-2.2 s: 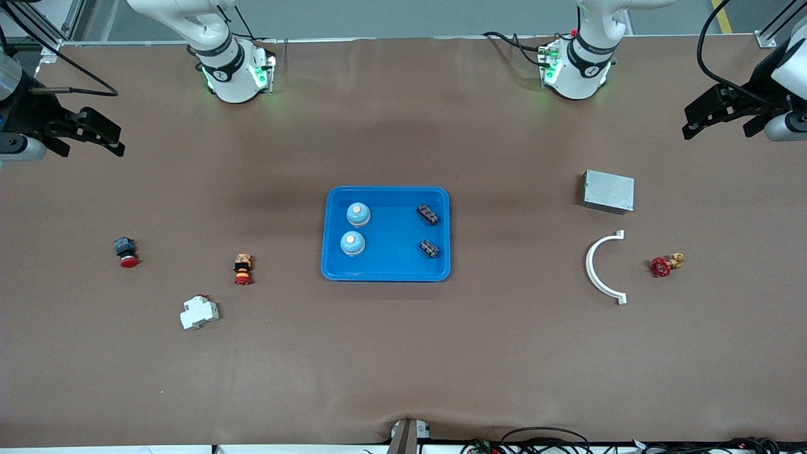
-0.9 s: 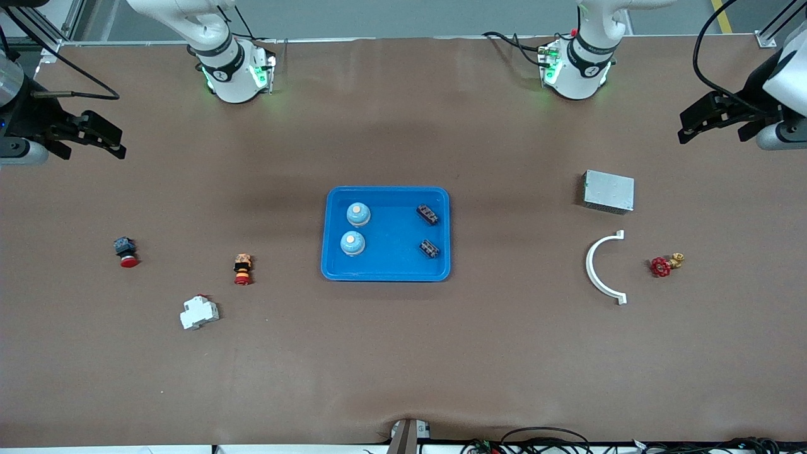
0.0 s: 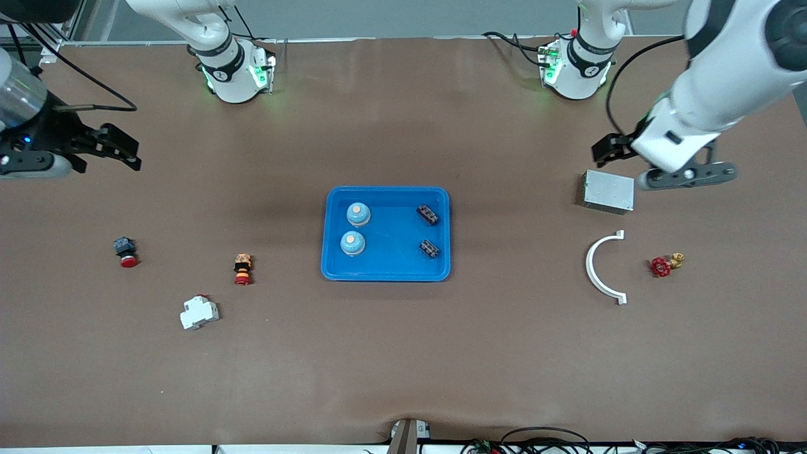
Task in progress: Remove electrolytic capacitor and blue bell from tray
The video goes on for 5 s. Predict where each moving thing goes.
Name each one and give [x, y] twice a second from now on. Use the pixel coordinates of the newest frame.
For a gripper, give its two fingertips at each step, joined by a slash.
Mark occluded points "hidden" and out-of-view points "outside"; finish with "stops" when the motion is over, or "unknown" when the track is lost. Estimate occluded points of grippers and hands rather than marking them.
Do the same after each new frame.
robot's left gripper: [599, 164]/[646, 159] [552, 178]/[594, 172] [509, 192]/[546, 181] [465, 208]/[491, 192] [436, 221]/[455, 205] [419, 220]/[435, 206] [420, 216]/[433, 204] [422, 215]/[430, 208] [431, 226]/[439, 219] [498, 235]/[506, 227] [543, 242]/[551, 235]
robot's right gripper: [89, 169]/[139, 167] [134, 181]/[182, 174] [201, 203]/[244, 192] [221, 228]/[263, 217] [253, 231]/[294, 227] [308, 237]/[346, 236] [318, 243]/[352, 243] [325, 247]/[359, 247] [335, 242]/[368, 240] stops

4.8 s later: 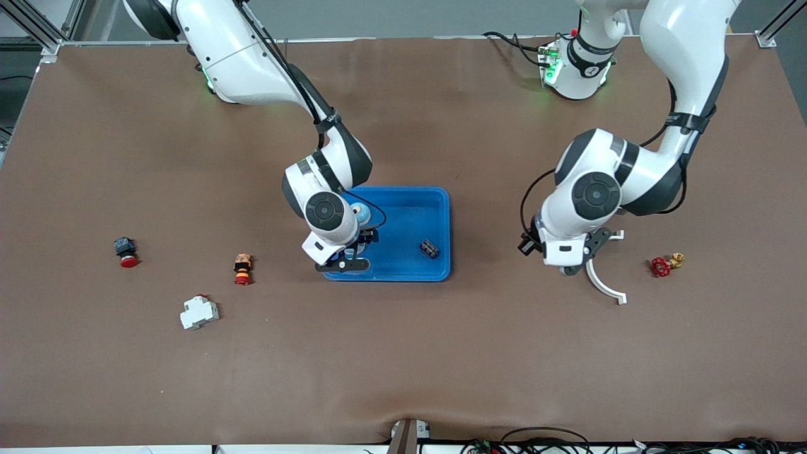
light blue bell: [353, 243] [351, 239] [350, 235] [307, 233] [212, 245] [157, 262] [157, 265] [170, 261] [183, 257] stops
robot's left gripper: [529, 242]/[536, 233] [559, 245]/[567, 238] [588, 250]/[596, 243] [624, 260]/[632, 254] [629, 267]/[641, 260] [619, 274]/[649, 258] [568, 269]/[596, 249] [493, 261]/[513, 241] [443, 253]/[459, 238] [427, 257]/[442, 244] [420, 255]/[433, 244]
robot's right gripper: [335, 241]/[367, 239] [341, 241]/[363, 240] [341, 238]/[363, 236] [295, 228]/[319, 222] [196, 247]/[220, 235] [136, 263]/[158, 247] [150, 281]/[170, 265] [172, 268]/[190, 254] [171, 262]/[189, 247] [160, 259]/[186, 237] [202, 230]/[236, 218]

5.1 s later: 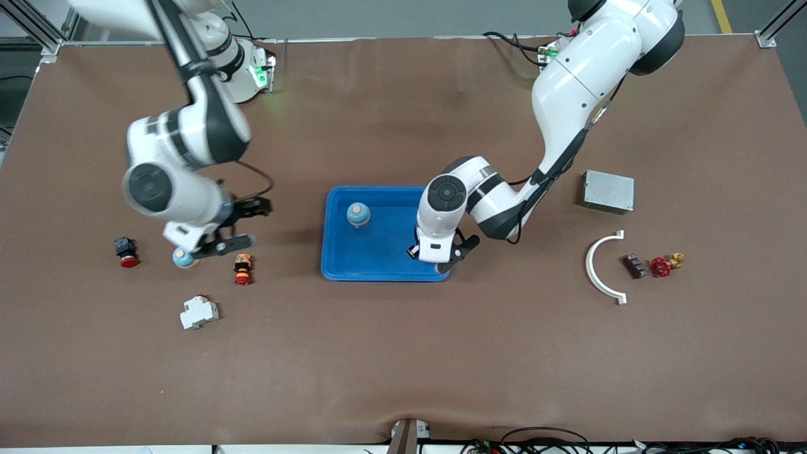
light blue bell: [358, 214] [358, 214] [358, 214] [358, 214] hidden hidden hidden hidden hidden [262, 238] [209, 263]
robot's left gripper: [420, 254]/[432, 244] [424, 256]/[432, 248] [437, 261]/[445, 253] [515, 269]/[525, 261] [565, 258]/[575, 252] [554, 257]/[564, 250] [548, 267]/[574, 250] [573, 271]/[609, 252] [610, 273]/[647, 251] [637, 253]/[683, 237] [665, 214]/[719, 204]
robot's right gripper: [230, 220]/[266, 212] [304, 209]/[340, 205] [335, 211]/[369, 209] [333, 215]/[365, 214] [337, 212]/[369, 211] [337, 213]/[369, 211] [340, 215]/[370, 214] [345, 216]/[366, 215] [340, 209]/[362, 207] [262, 237]/[286, 228] [183, 263]/[205, 248]

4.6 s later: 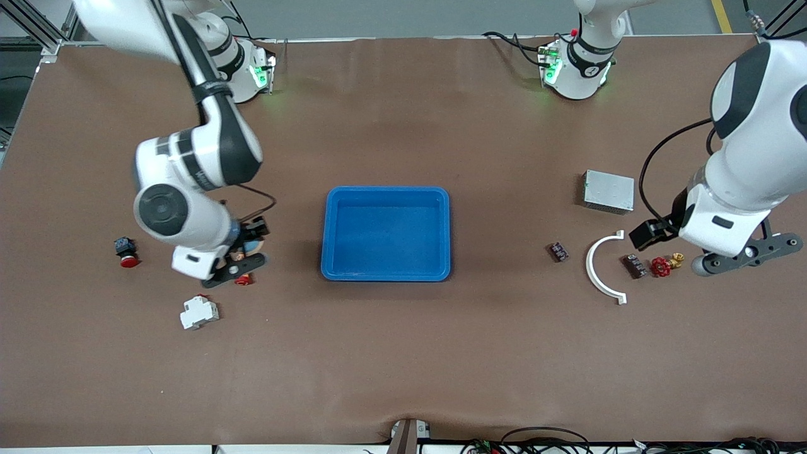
light blue bell: [248, 245] [193, 270] [150, 296] [143, 304] [146, 306] stops
robot's left gripper: [642, 245]/[690, 231] [671, 203]/[725, 195] [685, 168]/[739, 163] [677, 141]/[731, 138] [680, 139]/[734, 135] [684, 143]/[740, 139] [681, 145]/[736, 142] [681, 146]/[736, 142] [681, 146]/[736, 142] [672, 146]/[727, 144] [662, 143]/[718, 144]
robot's right gripper: [235, 247]/[259, 236] [166, 271]/[187, 255] [139, 307]/[158, 288] [132, 316]/[149, 297] [134, 318]/[150, 298] [138, 316]/[154, 297] [134, 317]/[157, 287] [145, 284]/[176, 259] [176, 218]/[217, 200] [166, 182]/[209, 170] [168, 166]/[210, 156]

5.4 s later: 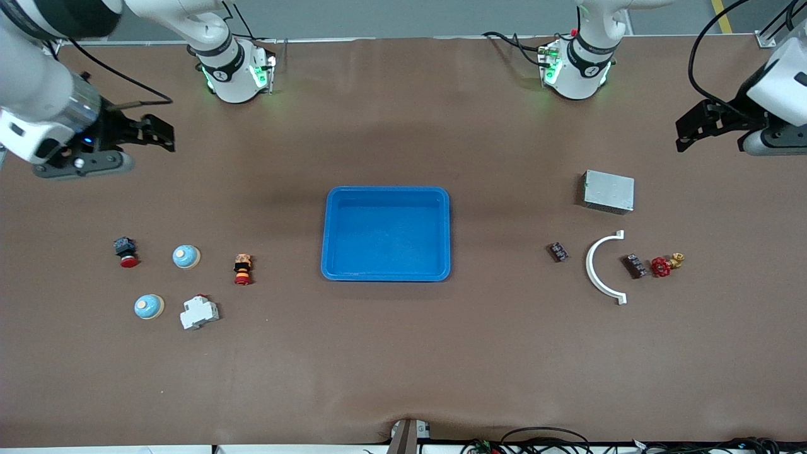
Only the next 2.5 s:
robot's right gripper: [125, 154]/[172, 147] [48, 141]/[100, 140] [39, 151]/[90, 151] [41, 157]/[91, 157] [32, 156]/[83, 156] [16, 154]/[70, 157]

